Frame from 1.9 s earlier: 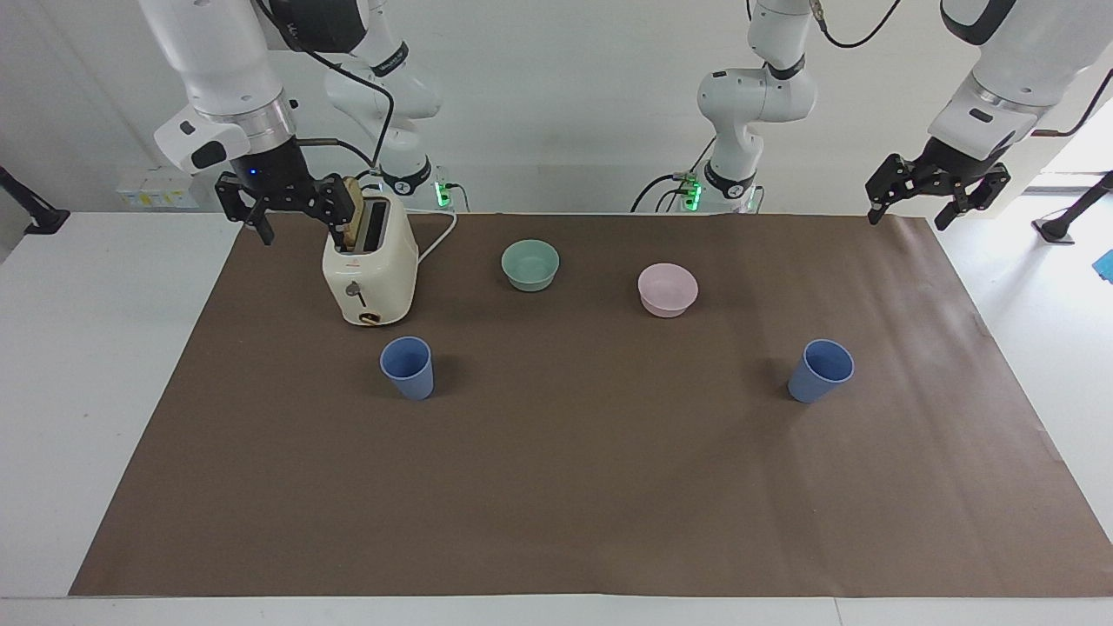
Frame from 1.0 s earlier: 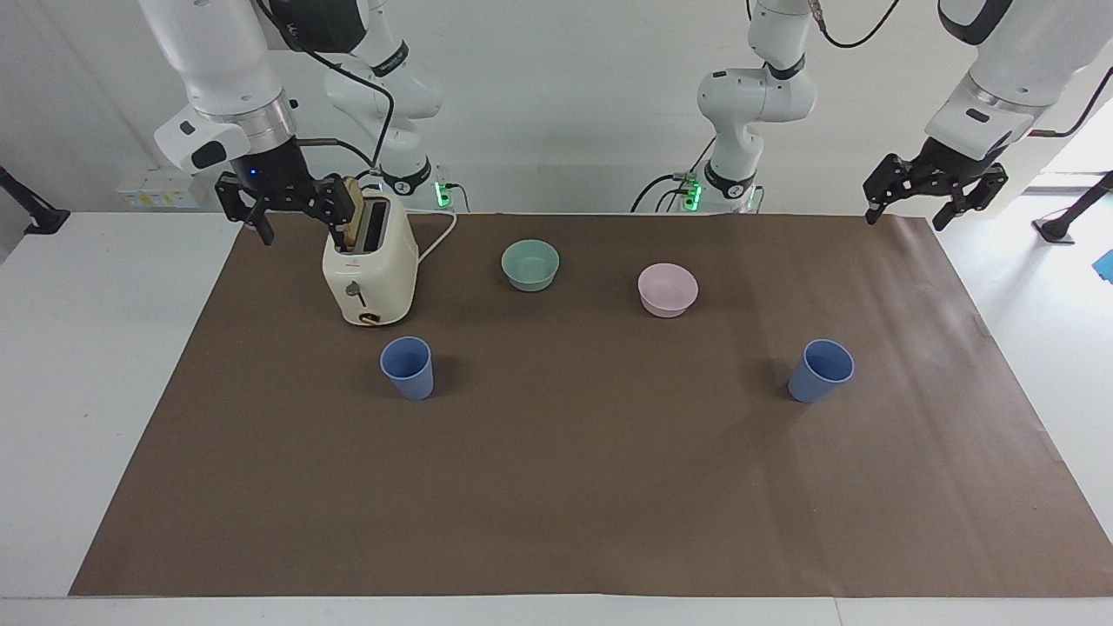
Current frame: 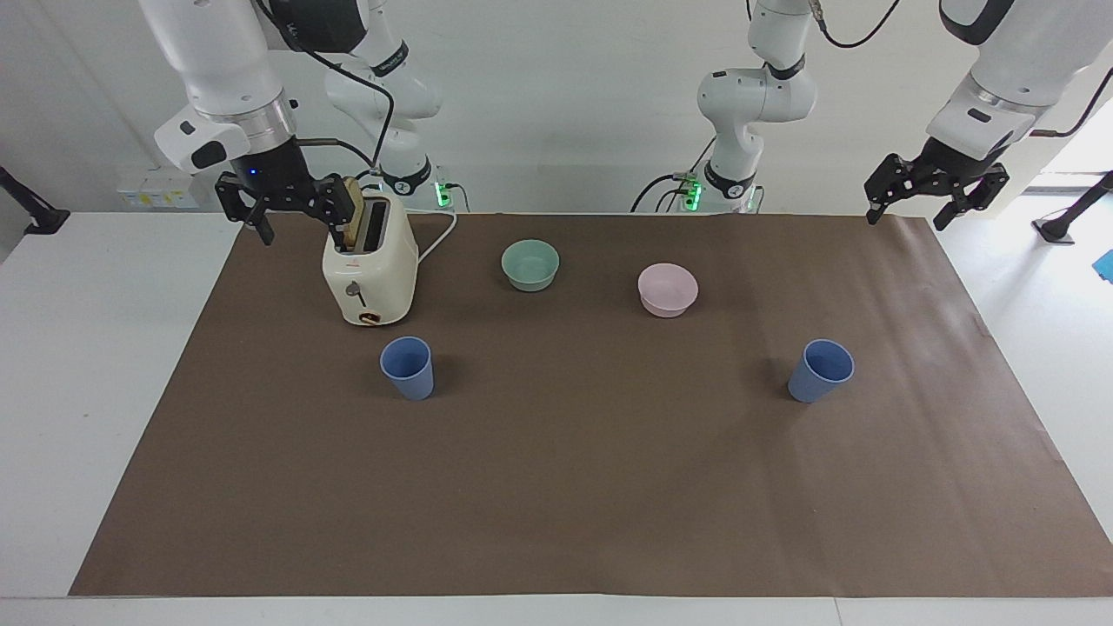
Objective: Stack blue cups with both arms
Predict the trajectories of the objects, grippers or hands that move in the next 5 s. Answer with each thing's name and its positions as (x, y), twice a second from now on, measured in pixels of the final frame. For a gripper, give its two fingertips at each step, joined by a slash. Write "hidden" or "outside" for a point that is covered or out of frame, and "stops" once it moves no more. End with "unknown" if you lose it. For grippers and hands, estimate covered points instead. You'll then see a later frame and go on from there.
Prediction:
robot's left gripper: (875, 220)/(938, 224) (875, 220)/(938, 224) (875, 220)/(938, 225) (876, 220)/(939, 225) (877, 221)/(940, 226) (878, 223)/(941, 227) (878, 224)/(942, 229) (879, 225)/(943, 231) (875, 234)/(939, 239) (861, 269)/(921, 274) (856, 315)/(913, 319)

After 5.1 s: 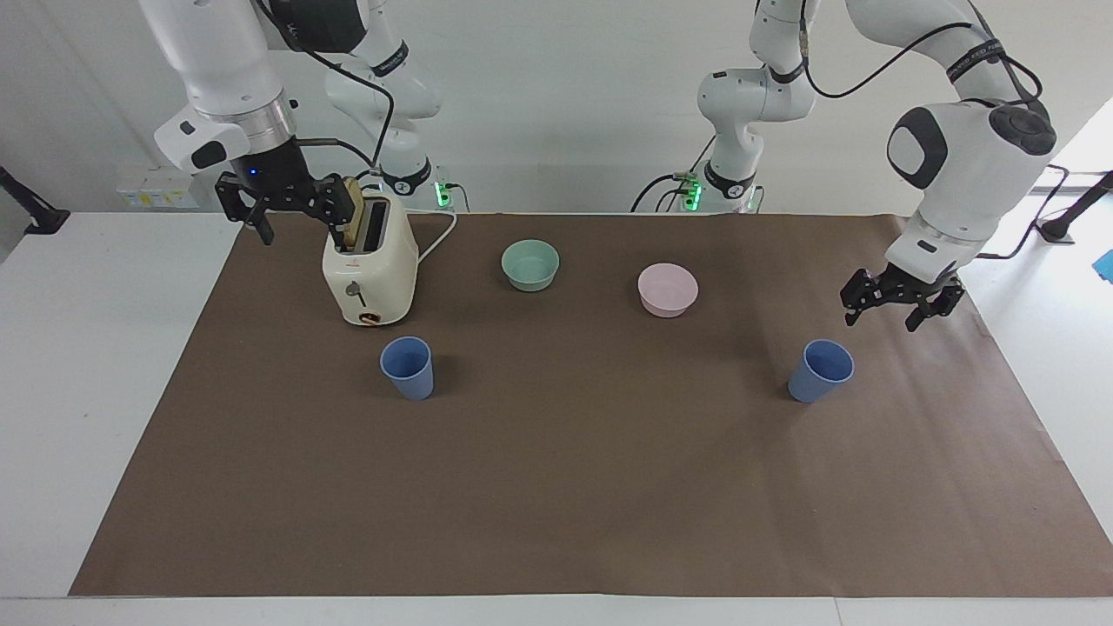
blue cup: (821, 370) (821, 370) (821, 370) (816, 371) (789, 371) (702, 364) (652, 356) (635, 353) stops
robot's left gripper: (853, 322)/(910, 327) (835, 364)/(889, 368) (825, 370)/(865, 372) (838, 374)/(840, 374) (809, 376)/(811, 377) (721, 367)/(723, 367) (666, 355)/(668, 355) (651, 355)/(655, 355) (636, 353)/(678, 352) (713, 299)/(765, 300) (819, 252)/(877, 257)
robot's right gripper: (272, 240)/(337, 242) (272, 240)/(337, 242) (272, 240)/(337, 242) (272, 240)/(337, 242) (272, 240)/(337, 242) (272, 240)/(337, 242) (272, 240)/(337, 242) (271, 240)/(336, 242) (254, 240)/(318, 243) (274, 247)/(336, 248) (325, 315)/(381, 313)

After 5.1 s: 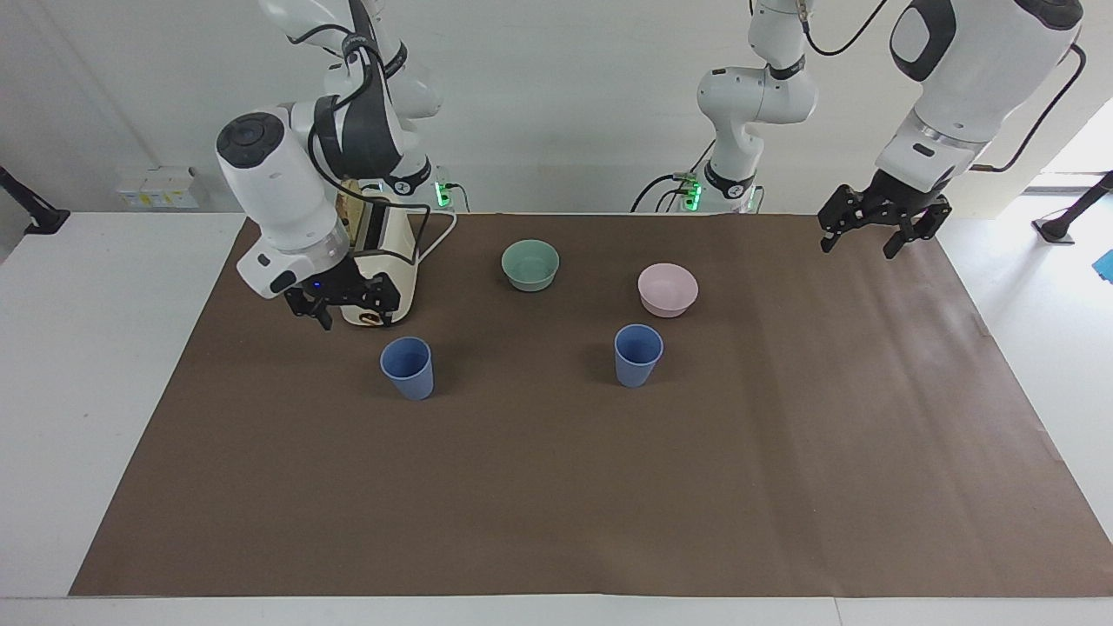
blue cup: (407, 367) (407, 367) (408, 367) (411, 360) (414, 350) (526, 327) (604, 308) (651, 317) (648, 332) (644, 343) (639, 347)
robot's left gripper: (828, 249)/(887, 253) (840, 238)/(899, 243) (846, 236)/(905, 241) (853, 231)/(912, 234) (868, 232)/(928, 234) stops
robot's right gripper: (331, 325)/(386, 323) (352, 357)/(403, 354) (366, 369)/(402, 367) (392, 370)/(394, 370) (387, 350)/(390, 350) (496, 326)/(499, 325) (579, 304)/(582, 304) (627, 315)/(629, 314) (624, 326)/(626, 326) (622, 341)/(624, 341) (605, 341)/(640, 338)

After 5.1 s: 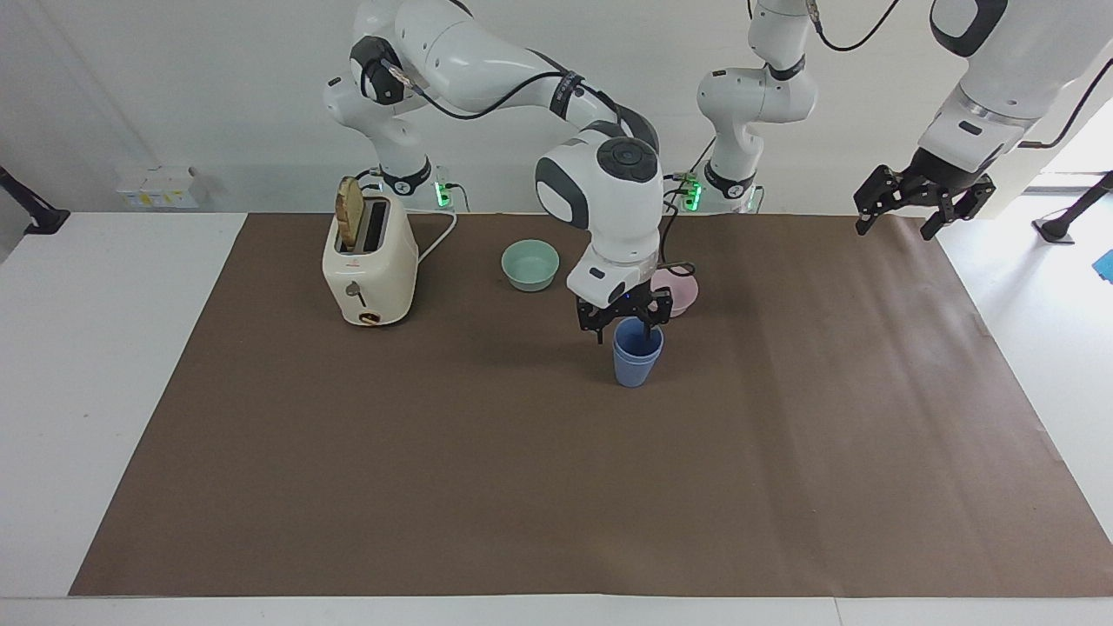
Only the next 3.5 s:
robot's right gripper: (601, 341)/(643, 338) (534, 328)/(592, 330) (411, 291)/(475, 294) (301, 254)/(369, 258) (290, 254)/(354, 260) (298, 248)/(361, 255) (298, 244)/(360, 250) (292, 239)/(354, 246)

